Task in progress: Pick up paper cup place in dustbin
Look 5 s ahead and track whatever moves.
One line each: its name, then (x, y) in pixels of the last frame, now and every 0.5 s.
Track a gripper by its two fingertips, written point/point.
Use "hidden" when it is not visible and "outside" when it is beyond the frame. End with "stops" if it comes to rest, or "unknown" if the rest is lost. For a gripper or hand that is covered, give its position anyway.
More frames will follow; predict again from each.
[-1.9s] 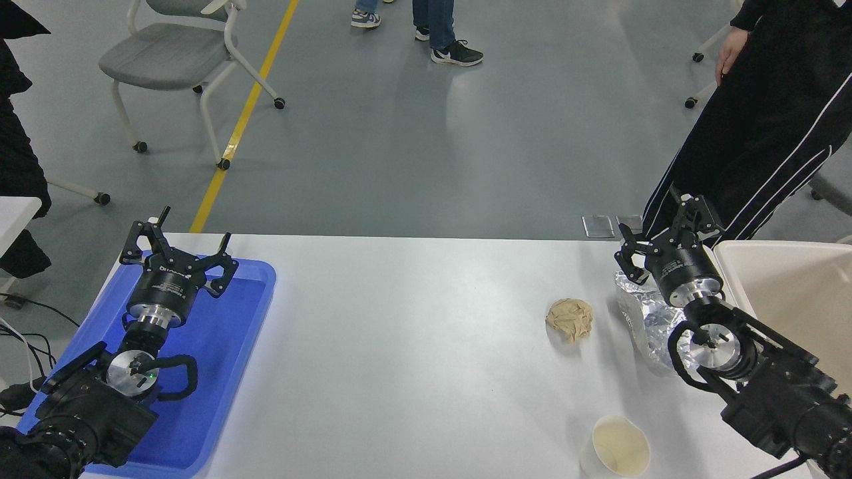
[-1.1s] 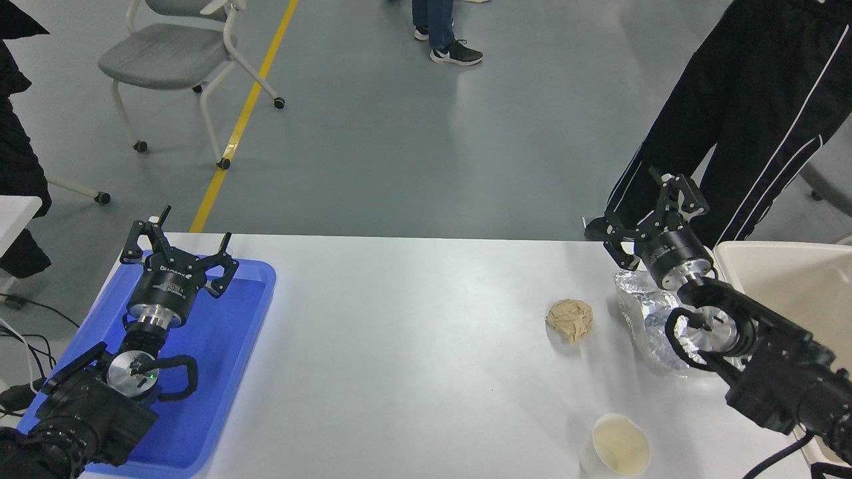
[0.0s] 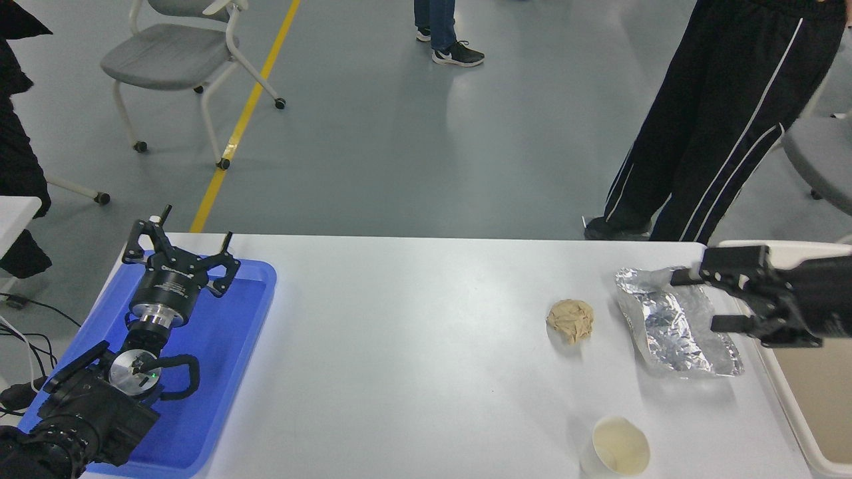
robot's right gripper: (666, 275)/(701, 317) (771, 286)/(826, 319) (768, 224)/(816, 262) (700, 217)/(748, 259) (675, 224)/(744, 254) (677, 250)/(757, 259) (672, 294)/(748, 303) (666, 370)/(738, 385) (632, 432)/(699, 452) (602, 453)/(662, 474) (611, 446)/(666, 461)

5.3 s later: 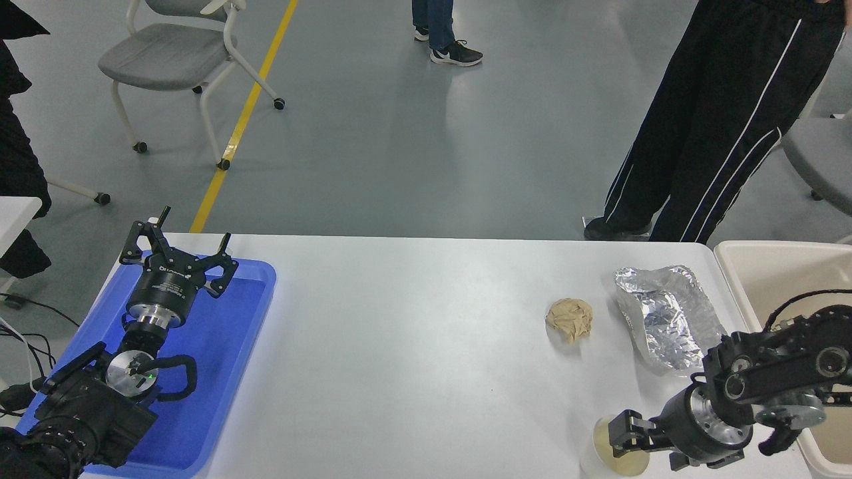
white paper cup: (615, 450) (611, 447) (609, 435) (631, 388) (673, 324) (764, 271) (833, 276) (842, 296) (824, 313) (807, 325) hidden
robot's right gripper: (625, 457)/(669, 467) (640, 471)/(640, 471) (630, 448)/(630, 448) (653, 402)/(653, 402) (698, 336)/(698, 336) (773, 283)/(773, 283) outside outside (851, 325)/(851, 325) (813, 314)/outside (836, 295)/outside

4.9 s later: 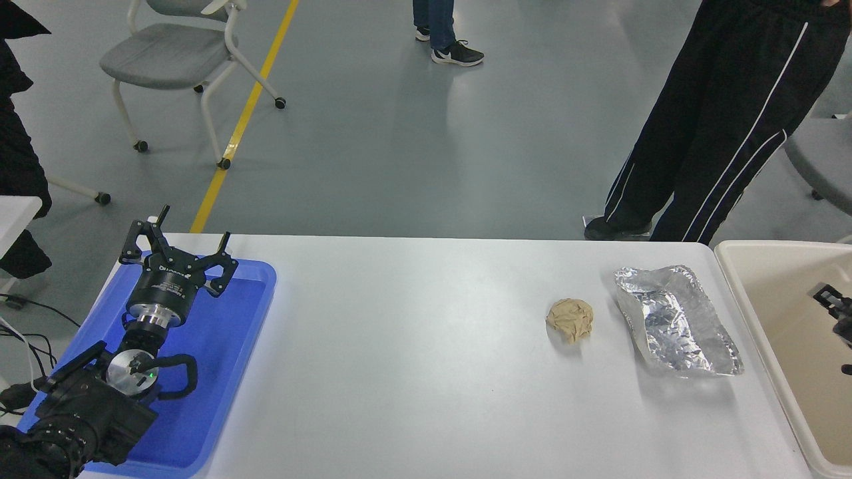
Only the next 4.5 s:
robot's right gripper: (831, 301)/outside (808, 264)/outside (736, 274)/(800, 290) (709, 246)/(785, 260) (692, 237)/(778, 248) (663, 262)/(747, 270) (649, 267)/(730, 272) (650, 256)/(724, 266) (647, 267)/(710, 280) (628, 262)/(690, 276)

